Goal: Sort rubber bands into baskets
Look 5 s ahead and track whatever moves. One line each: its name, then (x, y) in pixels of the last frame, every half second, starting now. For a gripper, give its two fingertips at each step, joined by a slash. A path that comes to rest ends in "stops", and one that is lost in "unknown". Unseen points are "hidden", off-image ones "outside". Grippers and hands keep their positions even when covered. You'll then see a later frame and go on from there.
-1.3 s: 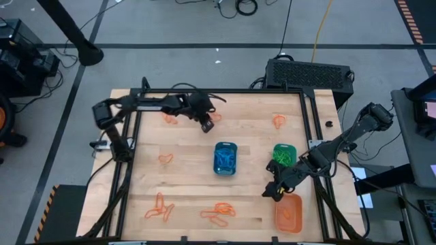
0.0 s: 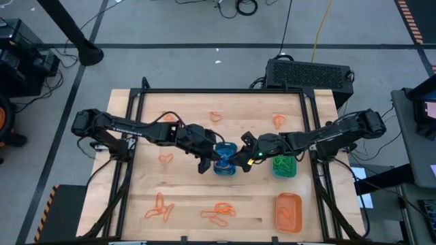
orange rubber band: (225, 160) (232, 171) (239, 182) (244, 191) hidden hidden hidden hidden hidden hidden hidden
orange rubber band: (167, 117) (167, 117) (167, 117) (167, 117) hidden hidden hidden hidden hidden hidden (182, 128)
robot's left gripper: (221, 159)/(221, 159) (221, 158)/(221, 159) (218, 162)/(218, 168) (199, 151)/(200, 159) (176, 124)/(180, 131) (170, 117)/(175, 123) (170, 117)/(173, 123) (171, 121)/(174, 127) (173, 124)/(173, 124) (179, 119)/(179, 119) (189, 123)/(189, 123)
robot's right gripper: (226, 161)/(228, 158) (224, 165)/(225, 163) (225, 166)/(225, 166) (251, 200)/(251, 200) (282, 220)/(282, 220) (295, 208)/(295, 208) (295, 207)/(297, 205) (292, 213)/(296, 209) (287, 214)/(292, 210) (284, 218)/(287, 214) (257, 196)/(260, 191)

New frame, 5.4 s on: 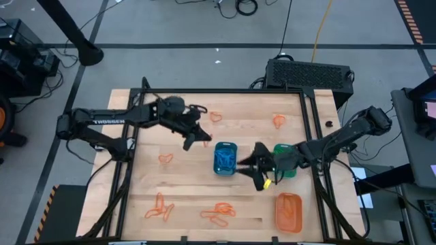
orange rubber band: (207, 140) (221, 148) (226, 152) (229, 155) (232, 159) (243, 171) hidden hidden hidden hidden hidden
robot's left gripper: (210, 139)/(210, 139) (224, 147)/(224, 147) (228, 151)/(228, 151) (229, 149)/(229, 149) (227, 155)/(228, 159) (195, 166)/(196, 171) (179, 163)/(180, 169) (171, 171)/(173, 176) (168, 185)/(169, 191) (166, 197)/(166, 203) (166, 205)/(167, 211)
robot's right gripper: (236, 171)/(237, 165) (229, 154)/(232, 144) (224, 161)/(224, 147) (224, 155)/(224, 152) (228, 157)/(228, 157) (257, 195)/(257, 195) (285, 213)/(285, 213) (291, 214)/(291, 214) (290, 215)/(292, 211) (286, 216)/(288, 210) (275, 219)/(277, 213)

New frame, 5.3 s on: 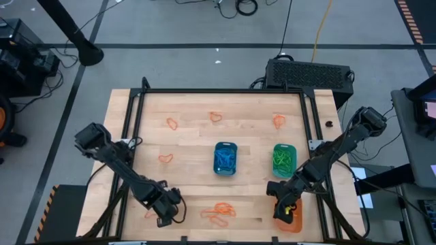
orange rubber band: hidden hidden hidden (210, 172) (222, 150) (224, 151) (227, 149) (226, 151) (239, 172) hidden hidden
robot's left gripper: (169, 205)/(169, 211) (170, 210)/(170, 211) (181, 195)/(181, 195) (215, 165)/(215, 165) (223, 145)/(223, 145) (225, 146)/(225, 146) (227, 145)/(227, 145) (226, 146)/(227, 148) (218, 169)/(217, 174) (208, 176)/(207, 182) (215, 187)/(214, 194)
robot's right gripper: (274, 218)/(275, 212) (271, 215)/(272, 209) (260, 205)/(260, 200) (230, 170)/(230, 165) (225, 160)/(225, 153) (223, 158)/(223, 149) (222, 155)/(223, 149) (222, 153)/(222, 153) (230, 169)/(230, 169) (277, 212)/(277, 212) (289, 218)/(290, 217)

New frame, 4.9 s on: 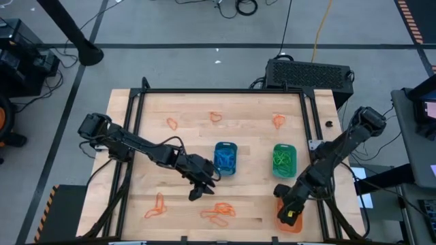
orange rubber band: (224, 207) (224, 207) (224, 207) (224, 207) (224, 207) (223, 201) (222, 192) (223, 189) (227, 184) (234, 177) (235, 178)
orange rubber band: (223, 209) (223, 209) (223, 209) (223, 209) (223, 209) (221, 205) (218, 199) stops
orange rubber band: (228, 210) (228, 210) (228, 210) (228, 210) (228, 210) (226, 205) (228, 196) (230, 193) stops
robot's left gripper: (214, 186)/(213, 193) (219, 184)/(217, 192) (218, 197)/(215, 204) (222, 206)/(217, 212) (219, 207)/(217, 211) (218, 205)/(218, 205) (215, 189)/(215, 189) (217, 186)/(217, 186) (225, 185)/(225, 185) (231, 180)/(231, 180) (230, 178)/(229, 180)
robot's right gripper: (286, 218)/(287, 218) (291, 212)/(293, 210) (289, 217)/(293, 212) (288, 217)/(292, 213) (287, 215)/(290, 211) (285, 218)/(289, 214) (260, 212)/(261, 207) (239, 185)/(238, 179) (233, 182)/(231, 170) (233, 184)/(231, 173) (232, 179)/(232, 178)

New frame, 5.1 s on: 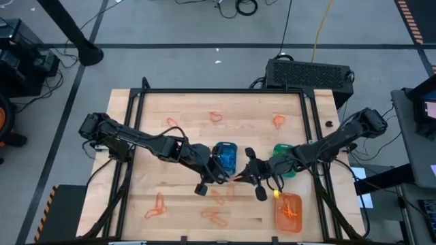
orange rubber band: (236, 178) (260, 191) (286, 203) hidden hidden hidden hidden (289, 208) stops
robot's left gripper: (229, 177)/(228, 181) (221, 172)/(218, 181) (200, 159)/(199, 168) (188, 138)/(190, 147) (175, 131)/(178, 140) (175, 143)/(178, 151) (184, 163)/(187, 169) (197, 177)/(199, 182) stops
robot's right gripper: (233, 179)/(233, 179) (256, 192)/(256, 192) (291, 215)/(291, 215) (295, 210)/(295, 210) (292, 209)/(294, 204) (289, 207)/(290, 202) (268, 178)/(269, 176) (270, 132)/(272, 130) (277, 126)/(281, 121) (282, 125)/(282, 125) (279, 123)/(279, 123)

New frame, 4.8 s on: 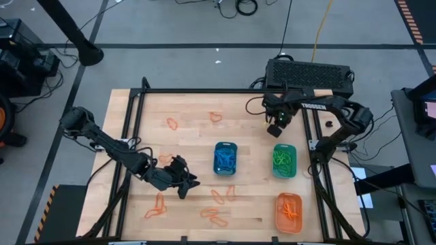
robot's left gripper: (197, 178)/(200, 184) (196, 181)/(198, 187) (191, 187)/(193, 194) (194, 182)/(195, 190) (199, 184)/(199, 192) (198, 188)/(197, 197) (196, 189)/(196, 197) (197, 185)/(198, 193) (196, 184)/(198, 192) stops
robot's right gripper: (282, 126)/(282, 126) (276, 113)/(276, 113) (277, 145)/(277, 145) (285, 200)/(285, 200) (291, 214)/(292, 213) (282, 217)/(284, 213) (239, 208)/(237, 203) (226, 197)/(224, 193) (228, 193)/(225, 189) (234, 192)/(233, 191) (244, 188)/(244, 188)

